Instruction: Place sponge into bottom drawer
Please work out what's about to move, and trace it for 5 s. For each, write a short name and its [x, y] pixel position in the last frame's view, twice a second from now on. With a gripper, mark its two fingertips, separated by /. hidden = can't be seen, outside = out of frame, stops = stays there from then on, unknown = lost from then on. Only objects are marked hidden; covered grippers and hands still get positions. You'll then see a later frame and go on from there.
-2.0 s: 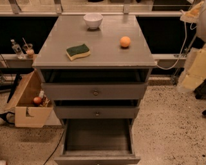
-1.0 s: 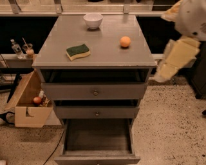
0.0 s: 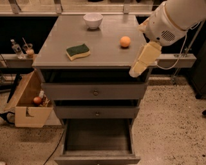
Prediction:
robot gripper: [132, 75]/[139, 28] [127, 65]/[132, 26] [117, 59]/[126, 26] [108, 57]/[121, 28] [105, 58]/[117, 29] [99, 58]/[111, 31] [89, 59]/[100, 34] [84, 59]/[94, 36] [79, 59]/[88, 38] [80, 56]/[84, 45] [80, 55]/[84, 44]

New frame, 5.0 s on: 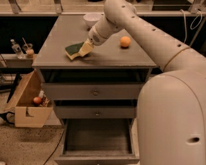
green and yellow sponge: [77, 50] [76, 51] [76, 51] [80, 54] [82, 56] [85, 61] [91, 67] [99, 78] [107, 90] [108, 96] [108, 102]
robot gripper: [80, 55]/[84, 44] [80, 55]/[84, 44] [80, 56]/[84, 44] [84, 59]/[88, 47] [85, 61]/[90, 48] [88, 67]/[93, 53] [94, 73]/[99, 59] [102, 84]/[108, 70] [109, 96]/[116, 82] [110, 103]/[117, 89] [110, 108]/[117, 95]

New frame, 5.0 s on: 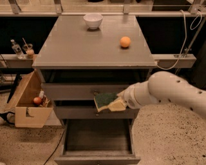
green and yellow sponge: [108, 102] [109, 116] [107, 129] [106, 132] [106, 134] [107, 137] [107, 138] [109, 143] [109, 144] stops
robot gripper: [110, 108]/[117, 95] [110, 122]/[117, 111] [108, 135]/[115, 125] [107, 138]/[113, 129] [107, 140]/[113, 131] [108, 142]/[113, 134] [107, 143]/[113, 136] [106, 145]/[112, 137] [104, 148]/[111, 139] [101, 153]/[110, 140] [100, 154]/[110, 140]

